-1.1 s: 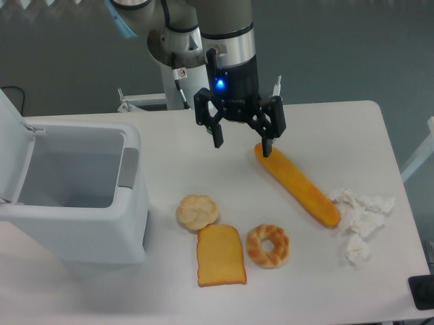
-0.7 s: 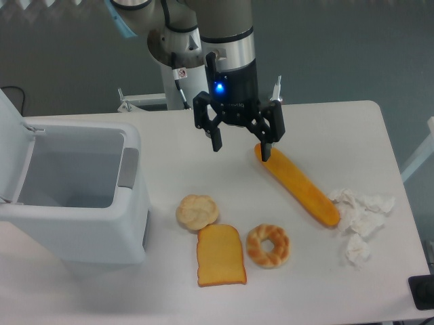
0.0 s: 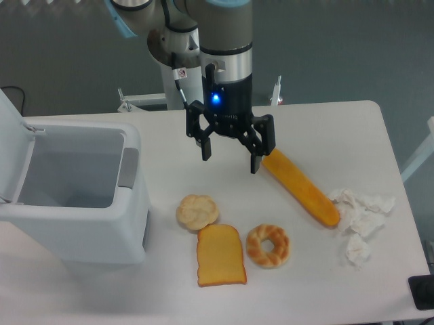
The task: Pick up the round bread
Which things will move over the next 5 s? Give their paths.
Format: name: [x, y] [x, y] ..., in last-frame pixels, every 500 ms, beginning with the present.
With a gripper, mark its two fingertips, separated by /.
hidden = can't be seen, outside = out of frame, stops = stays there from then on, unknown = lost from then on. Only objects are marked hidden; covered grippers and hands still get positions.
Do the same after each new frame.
gripper: [252, 170]/[208, 158] [250, 176]/[207, 163] [245, 182]/[205, 168] [231, 194]/[195, 178] [222, 200]/[188, 183] [219, 203]/[190, 182] [214, 211]/[186, 189] [208, 215]/[182, 192] [203, 216]/[177, 193] [204, 215]/[179, 193] [205, 218]/[180, 195]

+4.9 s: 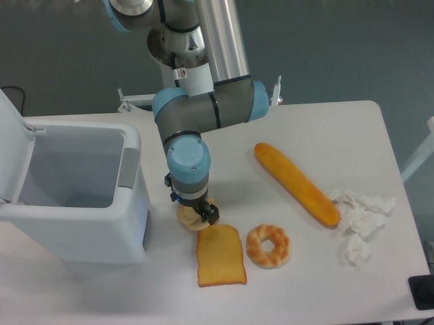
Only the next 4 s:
round pale bread roll: [198, 213] [199, 214] [201, 216] [207, 216] [213, 215] [220, 215] [240, 200] [260, 183] [264, 175]
toast slice: [221, 256] [221, 256] [223, 259] [224, 261] [225, 263] stops
gripper: [205, 218]/[180, 195] [206, 219]/[181, 197] [207, 221]/[189, 205] [201, 213]/[198, 211] [202, 212]/[202, 212] [213, 206]/[212, 206] [234, 187]/[234, 186] [258, 168]/[258, 167] [259, 161]/[259, 161]

